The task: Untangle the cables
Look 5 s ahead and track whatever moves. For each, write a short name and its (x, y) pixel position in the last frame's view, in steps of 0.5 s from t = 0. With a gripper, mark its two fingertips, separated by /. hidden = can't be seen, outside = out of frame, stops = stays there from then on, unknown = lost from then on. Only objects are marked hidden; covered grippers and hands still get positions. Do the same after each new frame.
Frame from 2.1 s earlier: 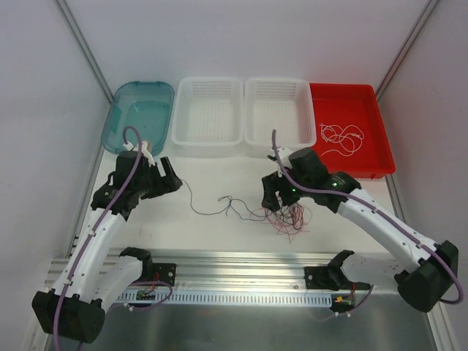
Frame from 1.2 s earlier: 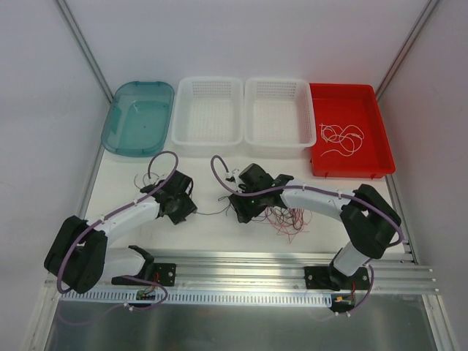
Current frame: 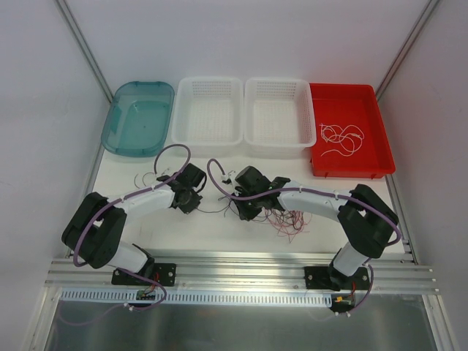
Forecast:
dark purple cable: (203, 200) (199, 202) (167, 200) (155, 186) (154, 190) (154, 192) (155, 190) (156, 185) (151, 175) (148, 117) (146, 91)
dark purple cable: (282, 214) (282, 214) (287, 209) (284, 209) (266, 208) stops
dark brown cable: (287, 215) (287, 215) (294, 214) stops
robot's left gripper: (194, 207)/(195, 206) (175, 206)/(176, 205) (152, 201)/(153, 200) (142, 183)/(143, 183) (131, 183)/(153, 176) (133, 187)/(157, 177) (148, 193)/(164, 186) (159, 194)/(160, 193) (149, 157)/(149, 156) (120, 75)/(121, 75) (121, 40)/(121, 40)
robot's right gripper: (241, 217)/(241, 217) (251, 216)/(251, 216) (285, 196)/(285, 196) (284, 203)/(290, 201) (277, 206)/(296, 199) stops

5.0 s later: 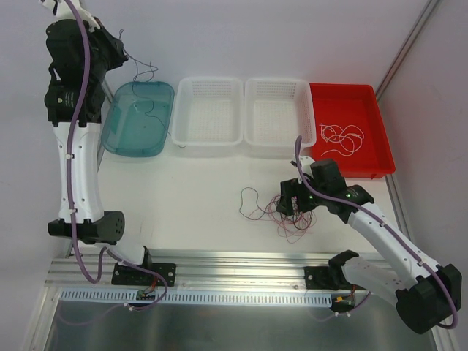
teal plastic bin: (138, 118) (138, 118) (138, 118) (138, 118) (138, 118) (138, 118) (138, 120) (138, 122) (136, 129) (133, 133) (130, 137)
dark purple cable: (146, 90) (142, 109) (147, 123) (149, 134) (149, 135) (149, 135) (149, 135) (148, 137) (145, 144) (142, 147) (139, 151)
robot's left gripper: (120, 41)/(121, 41) (118, 57)/(119, 56) (124, 87)/(125, 87) (126, 121)/(144, 114) (159, 154)/(174, 149) (153, 158)/(168, 151) (129, 160)/(141, 141) (127, 158)/(131, 152) (108, 185)/(114, 171) (144, 170)/(162, 159) (153, 167)/(167, 162)

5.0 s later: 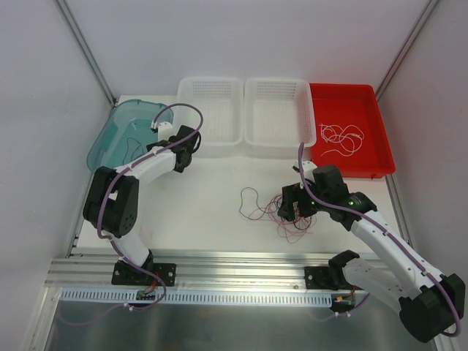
teal plastic bin: (130, 137) (129, 138) (127, 139) (127, 139) (127, 139) (127, 139) (127, 140) (128, 140) (128, 140) (131, 135) (136, 128)
dark purple cable: (139, 151) (138, 151) (137, 151) (136, 151) (136, 151) (136, 151) (137, 152) (139, 152) (141, 152) (145, 146) (150, 139)
robot's left gripper: (154, 166)/(168, 161) (154, 161)/(167, 158) (152, 162)/(164, 161) (150, 169)/(161, 169) (152, 168)/(157, 168) (152, 169)/(153, 169) (154, 149)/(155, 149) (124, 142)/(130, 141) (97, 166)/(121, 150) (115, 183)/(131, 163) (125, 156)/(138, 135)

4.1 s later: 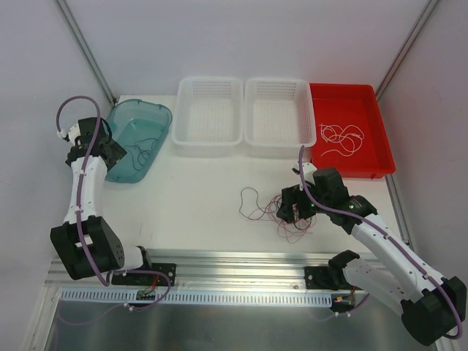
teal plastic bin: (128, 140) (133, 133) (137, 126) (142, 119) stops
dark purple cable: (141, 151) (146, 144) (152, 137) (156, 130) stops
dark purple cable: (266, 208) (266, 208) (266, 208) (266, 208) (266, 208) (266, 208) (267, 208) (253, 199) (205, 177) (126, 133) (129, 110)
dark brown cable: (297, 215) (297, 215) (297, 215) (297, 215) (297, 215) (297, 215) (297, 216) (293, 218) (298, 219) (306, 217) (306, 217)
robot's left gripper: (96, 177)/(117, 158) (119, 178)/(134, 158) (131, 156)/(144, 135) (146, 158)/(160, 138) (188, 186)/(210, 175) (227, 206)/(248, 201) (242, 213)/(243, 213) (217, 186)/(217, 186) (138, 155)/(138, 154) (105, 121)/(106, 120) (105, 76)/(106, 76)
robot's right gripper: (277, 214)/(296, 206) (277, 214)/(295, 206) (278, 214)/(297, 207) (284, 209)/(305, 205) (286, 205)/(309, 206) (285, 207)/(307, 209) (285, 209)/(306, 211) (296, 213)/(297, 213) (307, 215)/(307, 215) (314, 214)/(315, 214) (301, 209)/(318, 211)

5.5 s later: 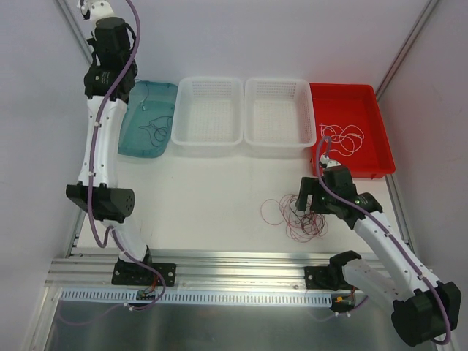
dark purple cable: (140, 91) (139, 103) (138, 114) (137, 119) stops
dark brown cable: (306, 217) (305, 217) (303, 217) (277, 213) (249, 209) (249, 209) (249, 209) (249, 209) (249, 209) (244, 198) (223, 185)
pink and dark cable tangle: (298, 217) (297, 217) (296, 218) (271, 215) (245, 212) (245, 212) (245, 212) (245, 212) (244, 213) (244, 209) (263, 198)
robot's left gripper: (110, 54)/(111, 54) (108, 98)/(126, 93) (144, 134)/(172, 129) (183, 206)/(207, 204) (194, 210)/(217, 206) (221, 190)/(242, 194) (245, 186)/(253, 194) (251, 195)/(253, 198) (251, 192)/(252, 193) (236, 165)/(236, 166) (151, 132)/(152, 132)
robot's right gripper: (297, 204)/(320, 206) (295, 206)/(318, 207) (291, 208)/(313, 209) (238, 216)/(256, 208) (249, 199)/(267, 192) (269, 204)/(283, 200) (290, 207)/(304, 208) (284, 209)/(297, 212) (265, 205)/(276, 211) (266, 210)/(267, 211) (300, 200)/(300, 200)

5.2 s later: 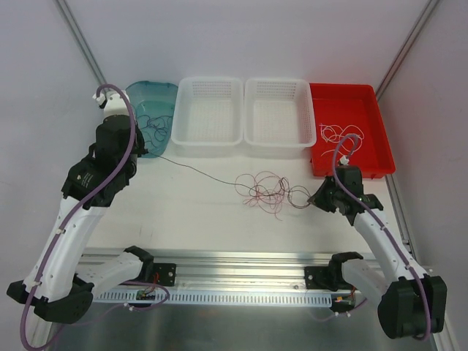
dark brown cable: (214, 178) (198, 172) (111, 186) (135, 174) (164, 148) (177, 125) (176, 90) (188, 102) (198, 117) (209, 133) (209, 134)
pink and dark cable tangle: (271, 193) (281, 192) (302, 194) (292, 203) stops
robot's left gripper: (132, 135)/(133, 135) (87, 139)/(88, 139) (76, 146)/(76, 146) (129, 145)/(130, 144) (134, 96)/(135, 96) (148, 61)/(149, 60) (157, 27)/(158, 27) (159, 6)/(160, 6) (180, 12)/(180, 12) (188, 73)/(200, 71) (200, 116)/(224, 117)
robot's right gripper: (309, 200)/(309, 200) (328, 188)/(328, 188) (337, 183)/(337, 183) (298, 205)/(304, 206) (289, 199)/(310, 203) (290, 198)/(311, 202) (288, 198)/(311, 201) (288, 199)/(311, 203) stops

